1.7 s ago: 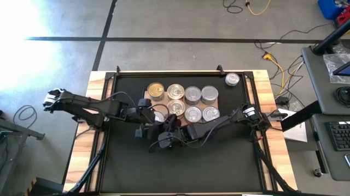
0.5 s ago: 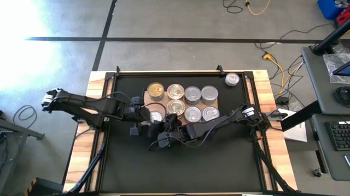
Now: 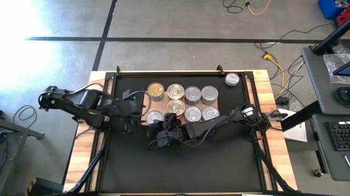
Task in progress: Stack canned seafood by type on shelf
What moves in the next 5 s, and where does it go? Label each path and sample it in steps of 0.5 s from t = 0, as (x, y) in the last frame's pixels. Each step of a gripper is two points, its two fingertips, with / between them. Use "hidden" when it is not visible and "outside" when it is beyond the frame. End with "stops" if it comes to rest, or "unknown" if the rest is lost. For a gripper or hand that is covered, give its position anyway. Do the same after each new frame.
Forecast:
silver can with blue label: (232, 79) (232, 79) (232, 79) (232, 79) hidden (232, 79) (232, 79) (232, 79) (231, 82) (233, 95) (233, 110)
left gripper: (139, 105)/(137, 122) (144, 113)/(140, 127) (150, 117)/(146, 127) (154, 111)/(150, 120) (151, 106)/(146, 116) (151, 97)/(144, 111) (148, 97)/(141, 111) (143, 98)/(138, 112) (136, 102)/(133, 116) (132, 104)/(130, 119) (132, 103)/(129, 119)
right gripper: (151, 132)/(154, 124) (153, 134)/(156, 126) (171, 131)/(174, 122) (193, 112)/(196, 102) (218, 88)/(222, 77) (227, 86)/(231, 72) (228, 87)/(232, 72) (229, 87)/(232, 72) (229, 89)/(232, 75) (232, 102)/(232, 88) (232, 117)/(233, 102)

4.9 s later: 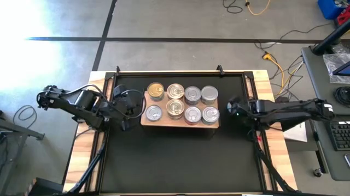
silver can with blue label: (234, 107) (230, 119) (225, 132) (214, 154) (187, 172) (169, 166) (163, 162) stops
left gripper: (132, 103)/(130, 119) (132, 103)/(129, 118) (131, 102)/(128, 118) (131, 103)/(128, 119) (126, 114)/(123, 129) (124, 134)/(121, 149) (128, 153)/(125, 168) (130, 159)/(127, 174) (128, 165)/(126, 181) (125, 173)/(123, 188) (124, 174)/(123, 190)
right gripper: (232, 114)/(234, 100) (232, 126)/(229, 112) (230, 139)/(224, 125) (220, 160)/(212, 147) (193, 178)/(186, 164) (174, 174)/(169, 158) (175, 176)/(174, 160) (185, 180)/(184, 166) (198, 191)/(198, 178) (195, 187)/(195, 174) (190, 183)/(190, 169)

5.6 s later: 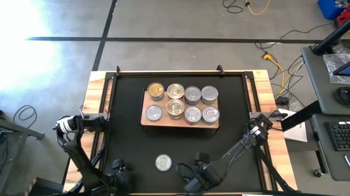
left gripper: (127, 171)/(126, 187) (140, 160)/(141, 177) (146, 151)/(149, 171) (145, 156)/(147, 174) (148, 161)/(146, 180) (155, 160)/(153, 177) (160, 159)/(158, 176) (161, 159)/(160, 176) (163, 159)/(162, 176) stops
right gripper: (186, 180)/(186, 167) (173, 171)/(172, 158) (171, 172)/(170, 160) (173, 174)/(172, 162) (171, 172)/(171, 160) (168, 168)/(167, 156) (169, 168)/(169, 155) stops

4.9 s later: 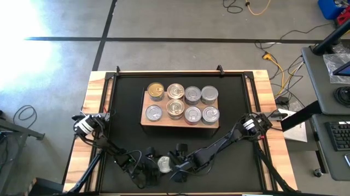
silver can with blue label: (165, 164) (160, 164) (147, 145) (145, 124) (150, 113) (153, 111) stops
left gripper: (164, 156)/(163, 173) (159, 156)/(158, 173) (146, 136)/(145, 154) (145, 116)/(143, 133) (150, 105)/(147, 122) (154, 102)/(151, 119) (154, 103)/(152, 119) (154, 102)/(151, 120) (148, 101)/(144, 121) (137, 102)/(134, 120) (137, 106)/(136, 124)
right gripper: (171, 167)/(169, 155) (174, 165)/(172, 152) (170, 161)/(168, 148) (157, 132)/(157, 120) (151, 116)/(152, 105) (151, 114)/(152, 105) (151, 115)/(152, 105) (152, 115)/(153, 105) (153, 115)/(155, 106) (154, 115)/(155, 105) (159, 113)/(161, 101)

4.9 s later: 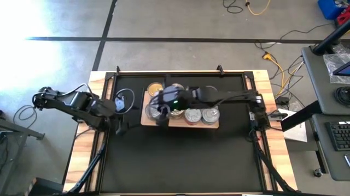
left gripper: (138, 107)/(137, 125) (135, 100)/(133, 120) (133, 93)/(129, 115) (135, 91)/(128, 114) (152, 93)/(144, 114) (156, 83)/(154, 100) (152, 85)/(150, 101) (151, 86)/(151, 101) (147, 89)/(143, 106) (138, 95)/(134, 113) (137, 103)/(132, 119)
right gripper: (155, 112)/(157, 100) (175, 119)/(179, 106) (194, 126)/(202, 111) (209, 130)/(220, 115) (205, 124)/(218, 113) (202, 127)/(216, 113) (200, 128)/(213, 111) (206, 133)/(215, 109) (221, 131)/(227, 107) (231, 118)/(236, 102) (227, 116)/(236, 103)

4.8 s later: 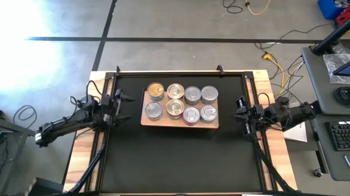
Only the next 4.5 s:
left gripper: (136, 100)/(132, 117) (138, 107)/(133, 123) (140, 112)/(134, 128) stops
right gripper: (229, 115)/(237, 102) (224, 118)/(234, 105) stops

